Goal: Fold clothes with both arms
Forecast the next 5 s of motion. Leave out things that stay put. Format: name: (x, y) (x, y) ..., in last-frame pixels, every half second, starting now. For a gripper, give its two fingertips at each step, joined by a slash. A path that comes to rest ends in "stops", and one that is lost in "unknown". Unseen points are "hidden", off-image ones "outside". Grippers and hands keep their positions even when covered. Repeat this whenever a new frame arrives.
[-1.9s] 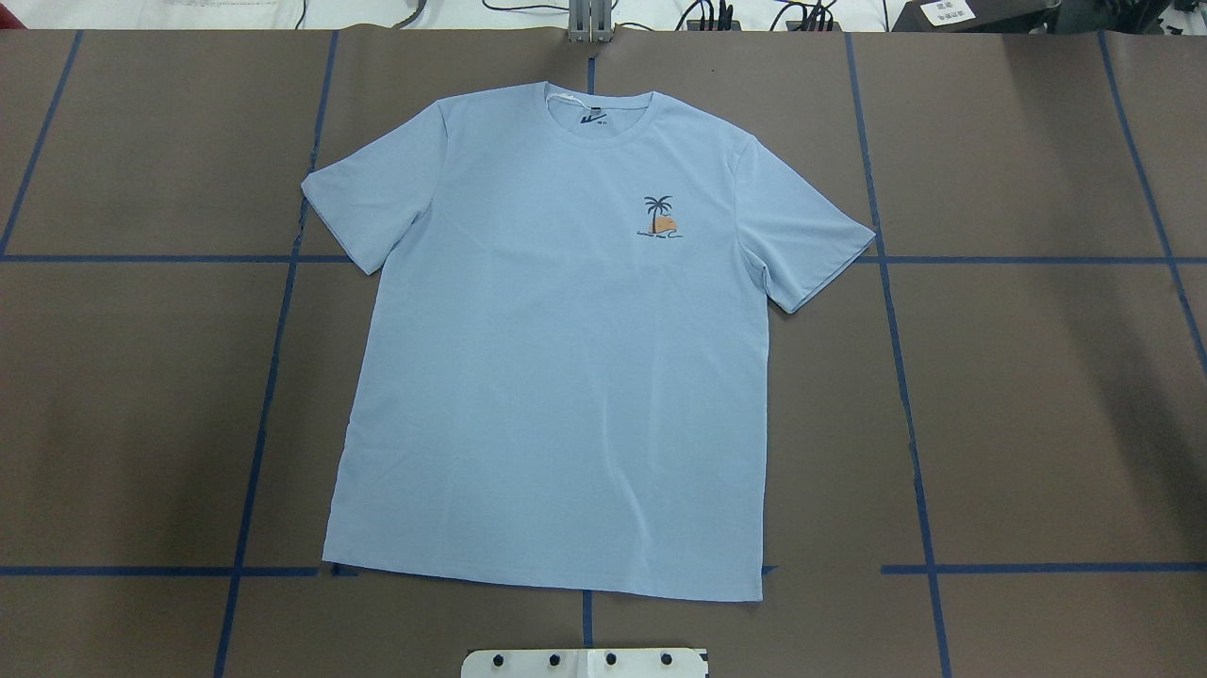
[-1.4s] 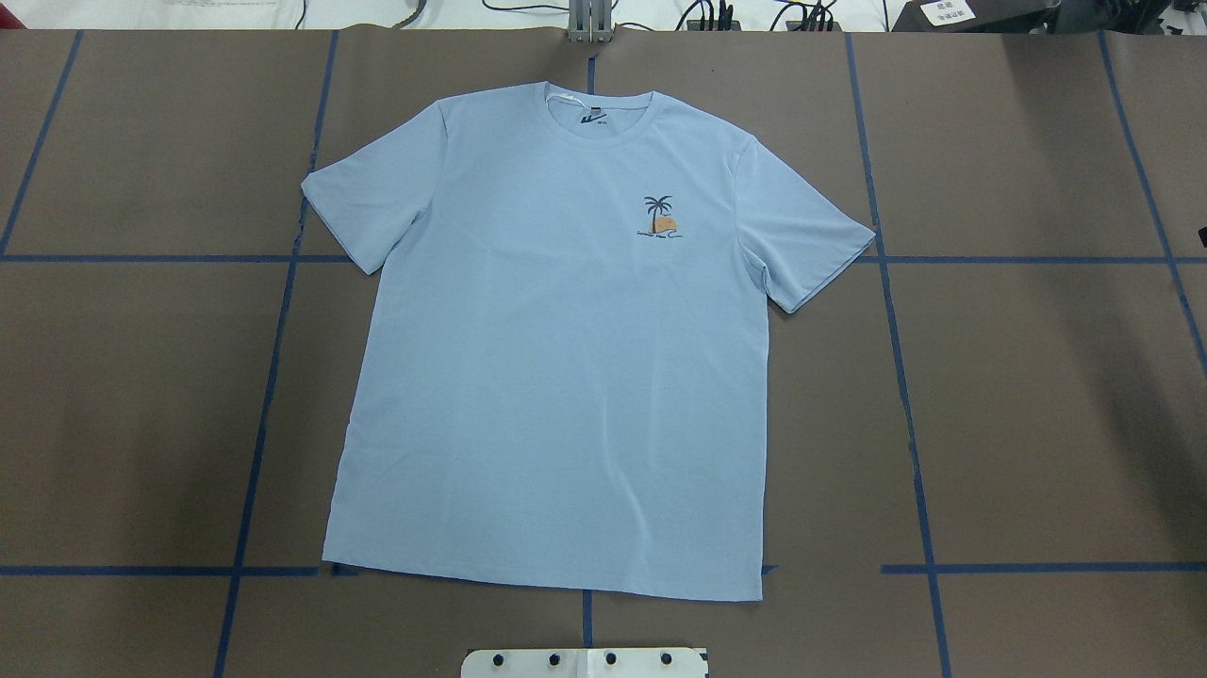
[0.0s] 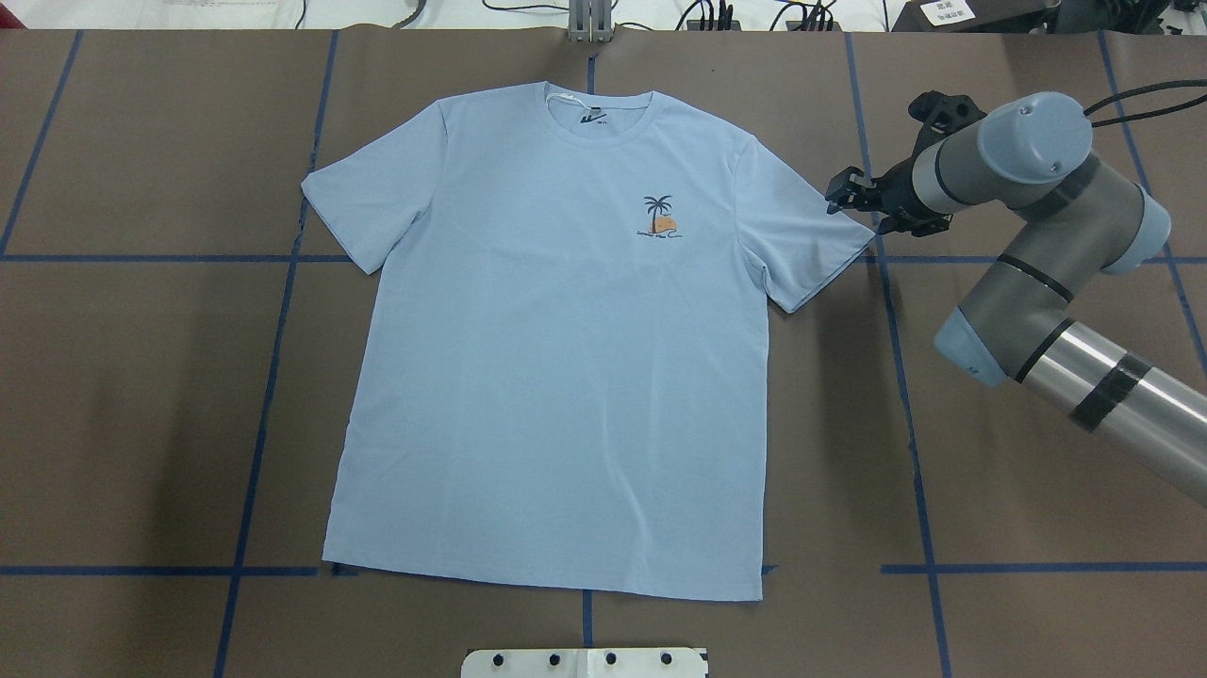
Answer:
robot's left gripper: outside outside outside outside outside outside outside/(15, 136) (178, 131)/(229, 134) (261, 149)/(303, 147) (283, 169)/(318, 168) (300, 182)/(328, 182)
robot's right gripper: (831, 207)/(882, 227) (841, 212)/(877, 224) (853, 221)/(877, 228) (850, 223)/(851, 223) (735, 182)/(735, 182) (653, 182)/(655, 182) (612, 170)/(664, 188) (648, 174)/(711, 197) (703, 193)/(765, 214) (714, 197)/(775, 218) (721, 205)/(781, 225)

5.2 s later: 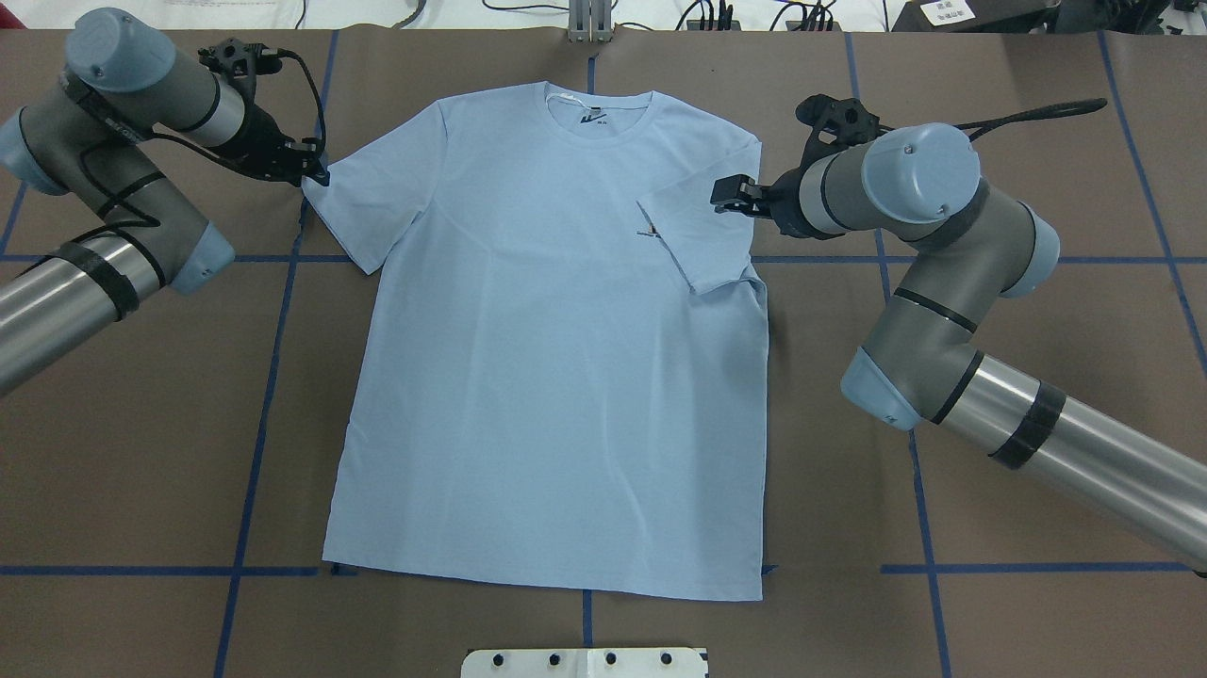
robot's left gripper: (307, 182)/(327, 182) (351, 158)/(352, 158) (452, 162)/(453, 162) (491, 176)/(493, 176) (492, 194)/(539, 179) (439, 235)/(486, 221) (386, 277)/(432, 261) (378, 295)/(423, 278) (375, 297)/(422, 280) stops
robot's right gripper: (720, 205)/(780, 224) (719, 205)/(779, 224) (720, 209)/(780, 227) (722, 211)/(782, 228) (699, 222)/(758, 248) (672, 368)/(735, 411) (698, 495)/(761, 542) (720, 525)/(776, 574) (725, 566)/(777, 610) (739, 579)/(763, 599) (760, 586)/(760, 586)

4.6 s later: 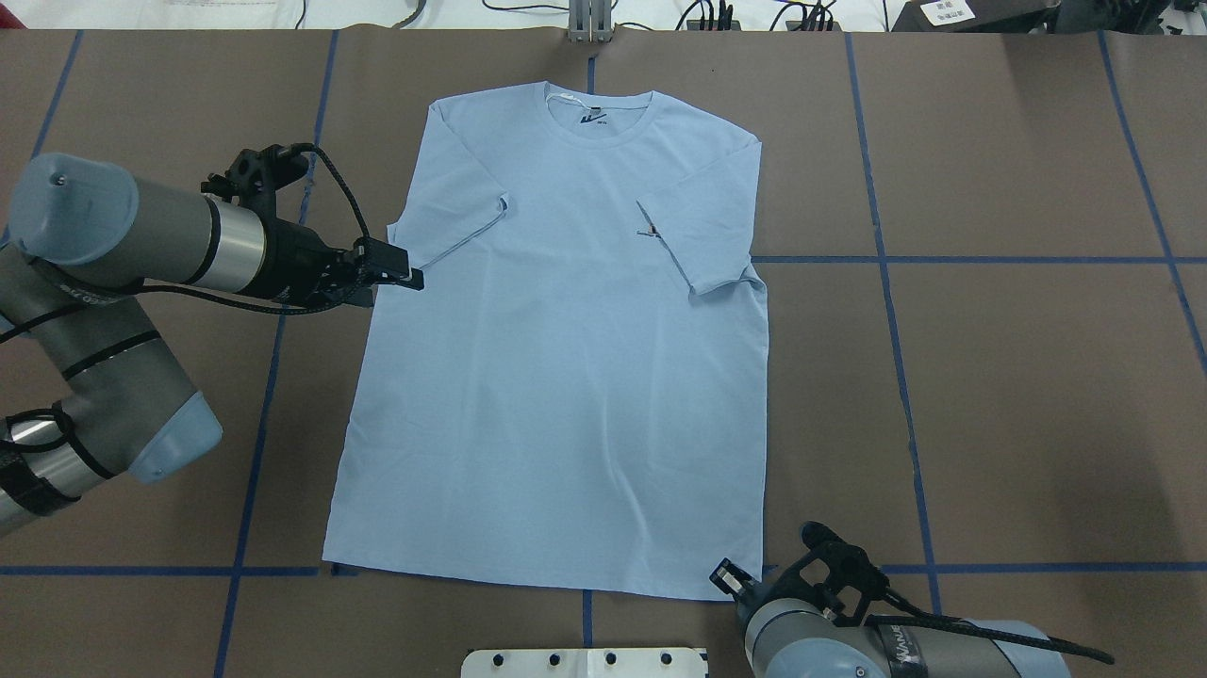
light blue T-shirt: (570, 345) (570, 345) (570, 345) (570, 345) (570, 345) (575, 351) (586, 385) (587, 380) (585, 348) (583, 289) (579, 262)
robot's left gripper: (376, 297)/(422, 281) (368, 321)/(415, 302) (320, 455)/(372, 440) (321, 542)/(374, 529) (326, 554)/(363, 545) (362, 553)/(364, 553) (396, 639)/(397, 638) (399, 585)/(401, 585) (389, 353)/(391, 353) (401, 233)/(403, 232) (405, 194)/(406, 194)
robot's right gripper: (748, 583)/(761, 594) (759, 582)/(759, 582) (753, 563)/(753, 563) (751, 564)/(751, 565) (752, 565)/(753, 566) (758, 565)/(758, 565) (813, 615)/(813, 615) (806, 539)/(806, 539) (784, 347)/(785, 347) (780, 211)/(781, 211) (759, 174)/(759, 174)

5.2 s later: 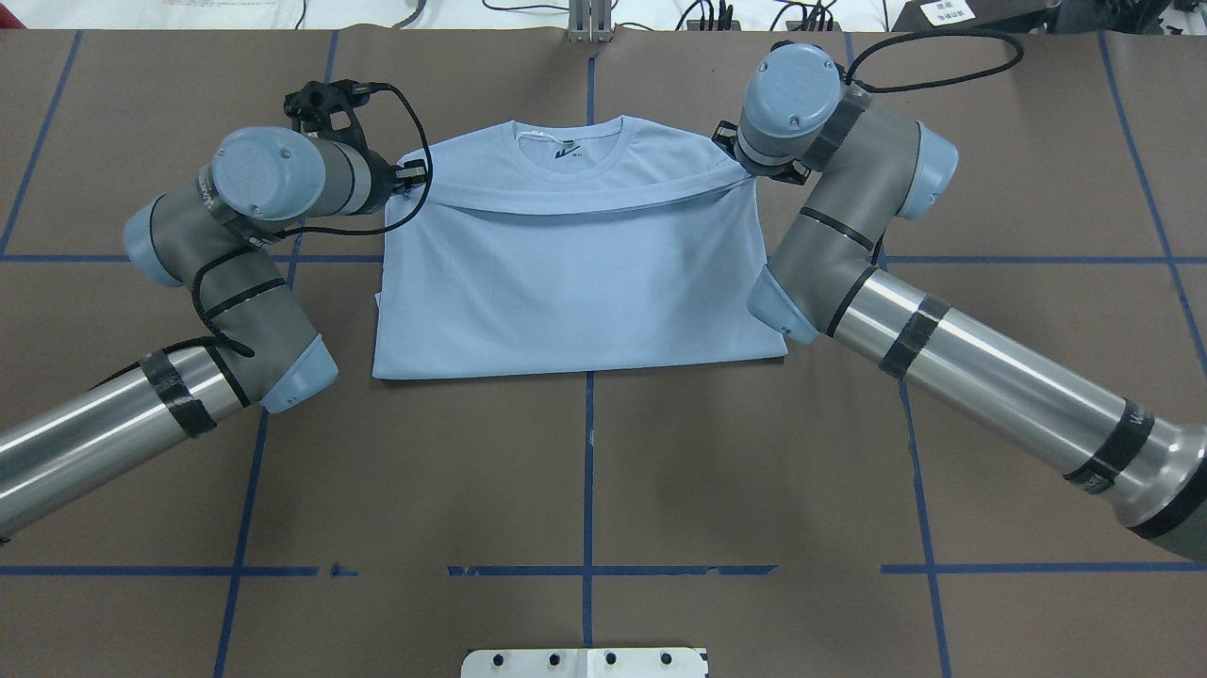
light blue T-shirt: (577, 256) (573, 244) (570, 235) (570, 235) (570, 235) (570, 235) (570, 235) (571, 236) (575, 239) (606, 285) (684, 401)
robot's left gripper: (403, 186)/(404, 186) (392, 162)/(393, 162) (387, 148)/(389, 147) (380, 154)/(385, 152) (372, 135)/(386, 131) (367, 115)/(381, 111) (367, 113)/(381, 109) (368, 113)/(382, 109) (370, 113)/(384, 109) (379, 110)/(392, 106) (458, 152)/(474, 145)
robot's right gripper: (755, 168)/(755, 168) (745, 132)/(745, 133) (748, 126)/(748, 126) (734, 120)/(747, 126) (719, 126)/(766, 148) (743, 225)/(794, 251) (743, 267)/(790, 297) (741, 286)/(782, 314) (769, 311)/(770, 311) (795, 363)/(795, 364) (861, 592)/(862, 592)

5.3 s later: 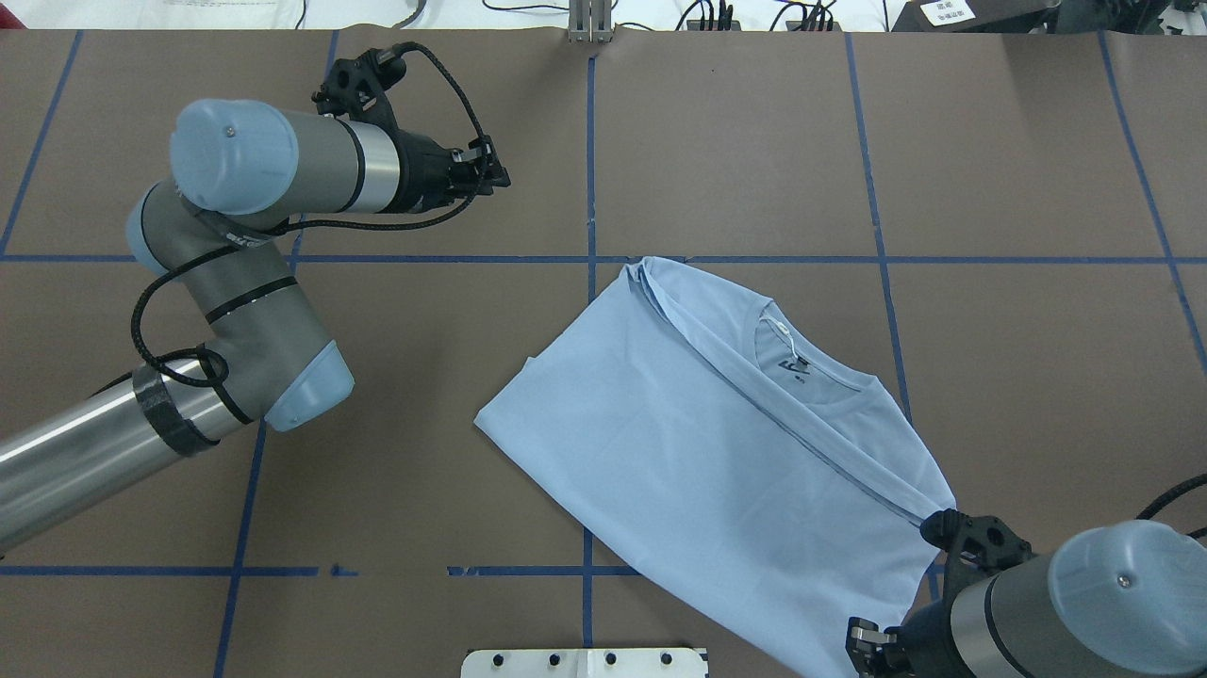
light blue T-shirt: (734, 475) (736, 476) (736, 476) (736, 476) (736, 476) (736, 476) (736, 476) (714, 463) (662, 423) (618, 364) (582, 309)
robot's left gripper: (500, 208)/(516, 199) (497, 313)/(516, 301) (492, 404)/(514, 391) (478, 421)/(500, 408) (474, 422)/(496, 410) (475, 425)/(496, 413) (484, 423)/(496, 417) (488, 399)/(489, 398) (438, 296)/(439, 296) (474, 170)/(475, 170) (459, 110)/(460, 110)
robot's right gripper: outside (831, 521)/(901, 565) (846, 326)/(908, 372) (849, 313)/(911, 356) (850, 314)/(911, 357) (849, 313)/(911, 357) (848, 313)/(909, 357) (843, 312)/(904, 355) (842, 312)/(903, 355) (816, 302)/(877, 344) (781, 296)/(841, 338)

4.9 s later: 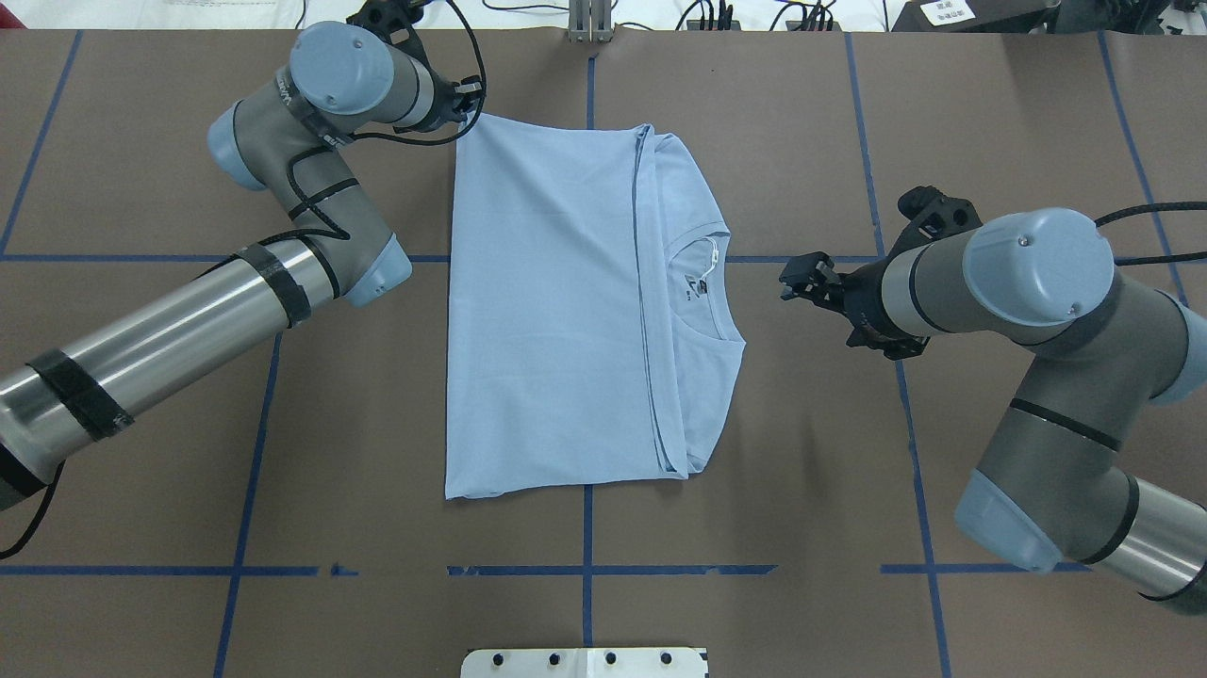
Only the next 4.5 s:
robot's left gripper: (461, 115)/(462, 115) (451, 116)/(470, 107) (434, 148)/(454, 140) (426, 156)/(445, 147) (431, 167)/(450, 157) (437, 177)/(456, 168) (436, 189)/(456, 179) stops
robot's right gripper: (788, 295)/(848, 337) (724, 327)/(787, 365) (643, 385)/(714, 402) (635, 421)/(706, 403) (650, 448)/(716, 420) (659, 463)/(723, 434) (705, 435)/(768, 403) (784, 427)/(848, 390) (730, 386)/(796, 354) (672, 368)/(741, 377)

